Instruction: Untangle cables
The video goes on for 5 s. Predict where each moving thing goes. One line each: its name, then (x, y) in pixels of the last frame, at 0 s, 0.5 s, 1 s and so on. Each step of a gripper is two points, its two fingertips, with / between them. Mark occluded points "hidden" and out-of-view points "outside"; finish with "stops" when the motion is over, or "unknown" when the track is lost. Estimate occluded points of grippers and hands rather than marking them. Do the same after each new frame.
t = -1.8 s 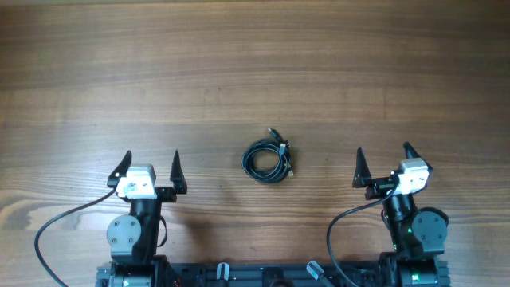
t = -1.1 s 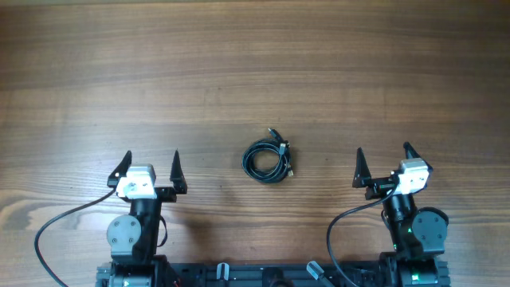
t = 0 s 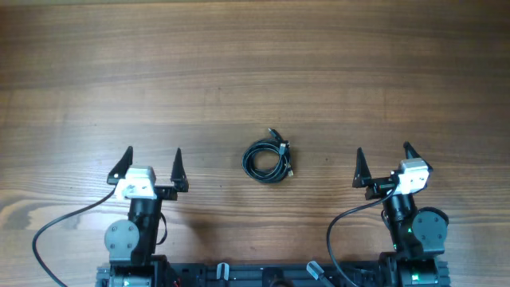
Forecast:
robot's left gripper: (133, 148)/(178, 150) (106, 144)/(154, 146) (119, 122)/(166, 115) (175, 123)/(208, 112) (203, 148)/(240, 137) (215, 151)/(256, 143) (214, 157)/(254, 148) (212, 170)/(251, 160) (216, 178)/(255, 169) (209, 173)/(247, 161) (211, 165)/(249, 153)

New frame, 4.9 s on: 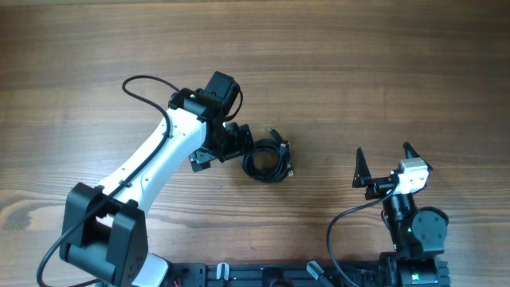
single black USB cable: (267, 159) (267, 159) (267, 159) (267, 159) (267, 159) (267, 160) (269, 160) (271, 155) (272, 151) (273, 145) (273, 138)
robot's left gripper: (212, 165)/(249, 153) (212, 172)/(249, 161) (221, 173)/(257, 164) (232, 173)/(260, 166) (237, 173)/(257, 168) (244, 172)/(251, 171) (250, 169)/(250, 169) (254, 166)/(254, 166) (255, 161)/(255, 161) (255, 154)/(255, 154) (254, 148)/(254, 148)
robot's right gripper: (359, 149)/(403, 144) (357, 149)/(357, 151) (347, 152)/(373, 159) (340, 163)/(362, 177) (340, 162)/(362, 178) (340, 163)/(361, 179) (340, 164)/(361, 180) stops

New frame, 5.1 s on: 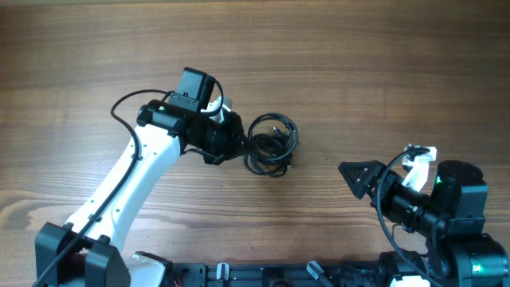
single black USB cable: (273, 137) (269, 139) (262, 140) (260, 131) (249, 127) (245, 123) (243, 116) (242, 99) (242, 72) (287, 107) (309, 120)
robot's left gripper: (254, 148)/(254, 148) (248, 149)/(248, 149) (247, 142)/(247, 142) (246, 130)/(246, 130) (230, 127)/(230, 127) (203, 130)/(204, 130) (228, 112)/(229, 112) (211, 108)/(211, 108) (198, 94)/(199, 94) (248, 115)/(248, 115) (267, 134)/(267, 133)
robot's right gripper: (341, 166)/(364, 183) (342, 166)/(366, 184) (343, 166)/(366, 184) (343, 165)/(366, 184) (343, 165)/(367, 184) (344, 165)/(368, 184) (344, 166)/(368, 185) (345, 166)/(369, 186) (344, 163)/(369, 182) (335, 159)/(358, 176) (326, 151)/(347, 151)

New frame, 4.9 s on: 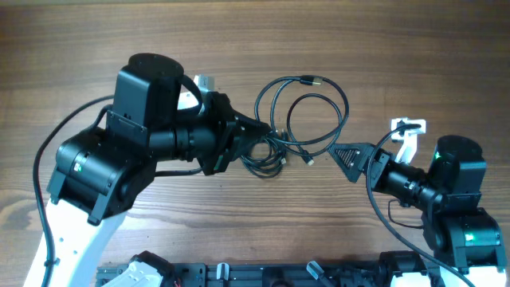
single black USB cable: (304, 118) (324, 126) (320, 129) (302, 129) (282, 131) (257, 137) (239, 144) (234, 144) (233, 144) (236, 146) (237, 147)
robot's left gripper: (267, 130)/(267, 130) (285, 145)/(285, 145) (315, 147)/(315, 147) (300, 138)/(300, 137) (193, 136)/(193, 136) (118, 142)/(118, 142) (71, 157)/(71, 157) (65, 159)/(65, 159) stops
robot's right gripper: (330, 148)/(351, 156) (322, 158)/(337, 150) (321, 148)/(331, 140) (331, 145)/(331, 145) (361, 153)/(361, 154) (363, 157)/(363, 157) (374, 155)/(374, 156) (369, 155)/(369, 155) (367, 155)/(367, 156) (377, 157)/(377, 158) (384, 156)/(385, 156)

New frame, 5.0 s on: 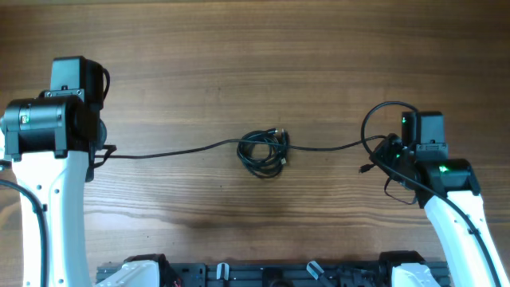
single black USB cable: (237, 147) (239, 148) (239, 148) (215, 151) (220, 157) (225, 162) (225, 162) (225, 162) (228, 163) (257, 152) (274, 94)
robot's left gripper: (65, 160)/(65, 159) (65, 159)/(65, 159) (65, 159)/(65, 159) (70, 159)/(70, 159) (107, 148)/(107, 148) (113, 147)/(113, 147) (116, 147)/(116, 147) (116, 146)/(116, 146) (117, 144)/(118, 144) (111, 159)/(124, 133) (111, 159)/(125, 133)
robot's right gripper: (385, 156)/(386, 156) (395, 157)/(395, 157) (396, 157)/(396, 157) (387, 151)/(401, 163) (332, 137)/(357, 145) (290, 152)/(307, 165) (254, 158)/(271, 175) (253, 161)/(261, 169) (252, 173)/(252, 173) (265, 169)/(265, 169) (284, 112)/(284, 112)

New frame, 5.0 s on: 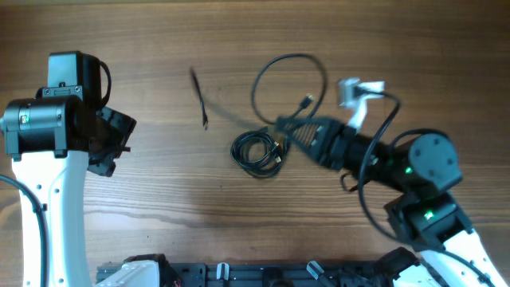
single black USB cable: (267, 98) (375, 29) (447, 11) (486, 25) (476, 40) (479, 44) (462, 34) (450, 31) stops
robot's left gripper: (111, 159)/(125, 133) (114, 159)/(127, 133) (114, 158)/(127, 131) (114, 156)/(127, 129) (116, 154)/(129, 127) (116, 152)/(129, 125) (117, 152)/(129, 125) (116, 153)/(130, 125) (156, 163)/(192, 133) (207, 170)/(231, 151) (224, 166)/(237, 155)
robot's right gripper: (277, 121)/(277, 121) outside outside (486, 15)/(490, 18) (443, 21)/(462, 37) (501, 40)/outside (458, 31)/(458, 31) (442, 27)/(452, 59) (425, 55)/(447, 87) (303, 92)/(339, 97) (290, 109)/(326, 114)

